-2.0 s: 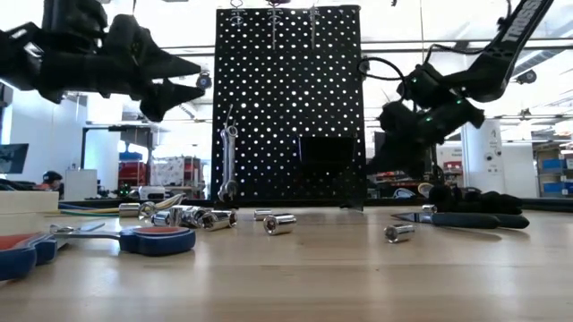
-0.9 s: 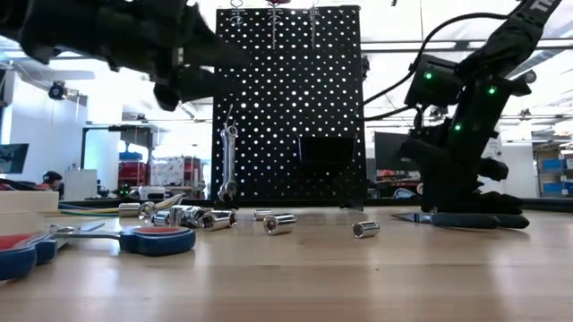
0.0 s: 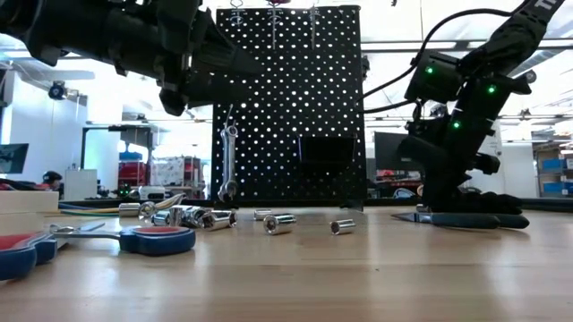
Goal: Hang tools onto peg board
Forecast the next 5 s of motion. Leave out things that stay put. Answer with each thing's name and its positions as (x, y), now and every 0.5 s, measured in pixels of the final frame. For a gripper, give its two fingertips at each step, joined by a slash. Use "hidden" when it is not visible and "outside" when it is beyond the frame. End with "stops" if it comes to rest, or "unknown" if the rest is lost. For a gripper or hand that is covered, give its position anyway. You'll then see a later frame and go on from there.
small chrome socket: (343, 227) (332, 225) (327, 225) stops
short chrome socket: (424, 209) (424, 209) (419, 209) (416, 208) (419, 201) (422, 194) (406, 172) (360, 126) hidden hidden hidden
robot's left gripper: (249, 93)/(260, 72) (249, 95)/(260, 73) (249, 94)/(260, 72) (251, 89)/(263, 65) (251, 88)/(263, 65) (251, 90)/(262, 66) (251, 90)/(262, 68) (250, 92)/(261, 69) (245, 105)/(257, 84) (245, 107)/(257, 87) (243, 108)/(258, 91)
robot's right gripper: (427, 205)/(427, 205) (427, 203)/(427, 203) (415, 201)/(428, 201) (411, 207)/(420, 208) (428, 217)/(433, 217) (431, 216)/(433, 216) (412, 164)/(414, 166) (352, 105)/(353, 108) (326, 112)/(328, 115) (324, 105)/(336, 116) (336, 93)/(350, 109)

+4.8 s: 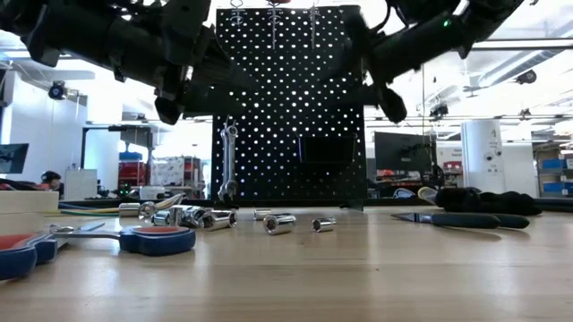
small chrome socket: (263, 215) (263, 215) (263, 215) (263, 215) (263, 215) (263, 215) (263, 215) (271, 189) (295, 138) (310, 107) hidden
robot's left gripper: (245, 108)/(258, 89) (238, 116)/(255, 103) (247, 107)/(265, 96) (247, 100)/(264, 90) (233, 160)/(242, 154) (262, 195)/(268, 194) (261, 217)/(267, 217) (277, 187)/(278, 186) (305, 118)/(307, 117) (307, 107)/(310, 106) (304, 112)/(310, 109)
robot's right gripper: (319, 85)/(331, 105) (342, 62)/(355, 79) (336, 30)/(345, 49) (373, 108)/(385, 121) (346, 74)/(350, 99) (364, 84)/(368, 102) (368, 94)/(371, 104) (369, 97)/(370, 101) (372, 94)/(373, 98) (379, 93)/(379, 97) (381, 113)/(381, 116)

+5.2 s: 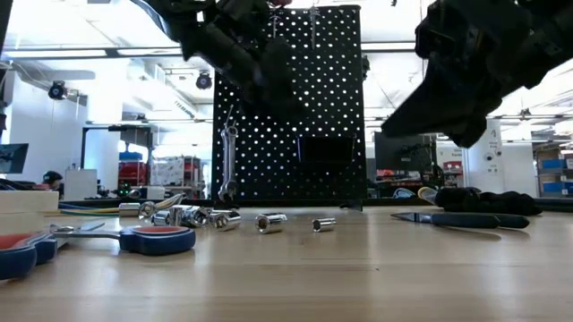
small chrome socket: (324, 224) (324, 224) (324, 224) (323, 225) (316, 226) (306, 226) (292, 226) (274, 229) (258, 228) (268, 224) (278, 220)
large chrome socket: (270, 223) (270, 223) (270, 223) (270, 223) (270, 223) (270, 223) (255, 222) (230, 221) (226, 220) (235, 218) (244, 217)
large chrome socket: (227, 220) (227, 220) (227, 220) (227, 220) (227, 220) (227, 220) (224, 220) (214, 220) (208, 220) (211, 221) (213, 222)
robot's left gripper: (300, 121)/(306, 115) (257, 170)/(258, 167) (226, 187)/(227, 185) (197, 198)/(198, 198) (173, 143)/(168, 136) (155, 125)/(149, 114) (158, 130)/(155, 121) (176, 122)/(174, 111) (180, 186)/(181, 182) (217, 209)/(229, 201) (223, 226)/(237, 221)
robot's right gripper: (384, 132)/(384, 134) (370, 158)/(371, 162) (328, 178)/(325, 181) (332, 228)/(329, 223) (322, 234)/(321, 233) (311, 229)/(308, 226) (290, 190)/(289, 190) (311, 83)/(311, 83) (312, 117)/(312, 117) (316, 120)/(316, 120) (338, 143)/(338, 143)

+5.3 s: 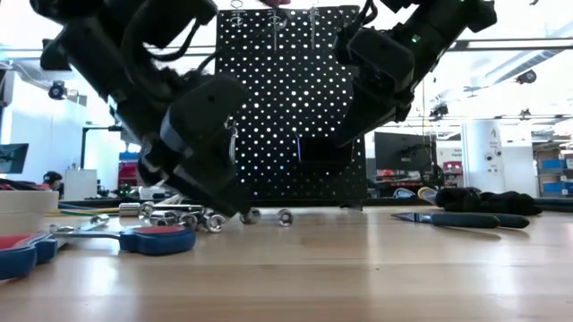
small chrome socket: (285, 217) (292, 217) (299, 217) (300, 217) (302, 213) (302, 189) (307, 149) (314, 109) hidden hidden hidden
large chrome socket: (250, 216) (266, 216) (278, 216) (275, 216) (275, 216) (275, 216) (277, 216) (282, 216) (288, 216) (288, 216) (282, 216)
large chrome socket: (215, 223) (223, 223) (230, 223) (230, 223) (228, 222) (225, 221) (220, 221) (217, 220) (225, 219) (237, 219) (245, 219)
chrome socket: (190, 221) (199, 221) (206, 222) (205, 222) (204, 222) (204, 222) (196, 221) (185, 221) (179, 222) stops
robot's left gripper: (233, 214)/(245, 211) (248, 210)/(257, 212) (241, 212)/(249, 214) (240, 213)/(248, 215) (238, 215)/(246, 216) (237, 215)/(245, 217) (228, 219)/(238, 221) (228, 215)/(240, 216) (243, 206)/(257, 206) (276, 189)/(293, 183) (285, 225)/(303, 222)
robot's right gripper: (338, 143)/(338, 143) (337, 210)/(336, 207) (324, 223)/(327, 212) (302, 225)/(310, 221) (301, 224)/(308, 222) (304, 218)/(306, 218) (304, 111)/(308, 113) (312, 113)/(323, 117) (325, 105)/(341, 111) (346, 66)/(357, 77) (348, 66)/(358, 77)

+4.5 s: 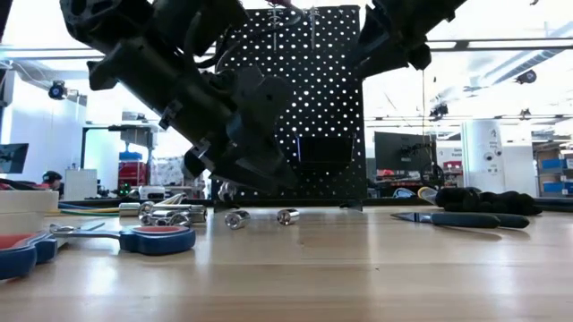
large chrome socket: (288, 216) (282, 216) (284, 216) (299, 155) (311, 106) hidden hidden hidden hidden hidden hidden
large chrome socket: (237, 219) (245, 219) (251, 219) (252, 219) (252, 219) (252, 219) (252, 219) (252, 219) (252, 219) (252, 219) (272, 177)
robot's left gripper: (276, 189)/(293, 183) (285, 225)/(303, 222) (291, 234)/(296, 233) (306, 144)/(310, 142) (322, 104)/(325, 103) (320, 105)/(333, 99) (295, 107)/(308, 103) (233, 145)/(242, 138) (221, 146)/(229, 139) (212, 157)/(219, 150) (207, 160)/(214, 153)
robot's right gripper: (346, 66)/(357, 77) (348, 66)/(358, 77) (355, 71)/(363, 80) (374, 66)/(379, 74) (391, 46)/(394, 54) (397, 55)/(400, 61) (384, 91)/(387, 94) (298, 114)/(304, 120) (246, 214)/(268, 206) (247, 230)/(260, 226) (267, 199)/(270, 197)

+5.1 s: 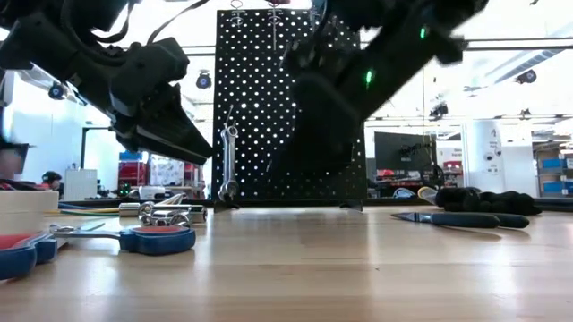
large chrome socket: (276, 168) (306, 84) (319, 115) (319, 119) hidden hidden hidden hidden hidden hidden hidden
robot's left gripper: (204, 161)/(211, 154) (200, 160)/(205, 153) (196, 163)/(200, 157) (194, 163)/(200, 158) (179, 176)/(188, 172) (180, 175)/(191, 172) (181, 171)/(194, 167) (177, 198)/(191, 193) (195, 213)/(209, 212) (196, 229)/(207, 230) (201, 224)/(205, 225)
robot's right gripper: (277, 170)/(280, 169) (304, 83)/(307, 83) (318, 117)/(323, 117) (313, 119)/(330, 120) (309, 107)/(325, 110) (315, 87)/(327, 94) (354, 119)/(363, 125) (354, 95)/(361, 108) stops

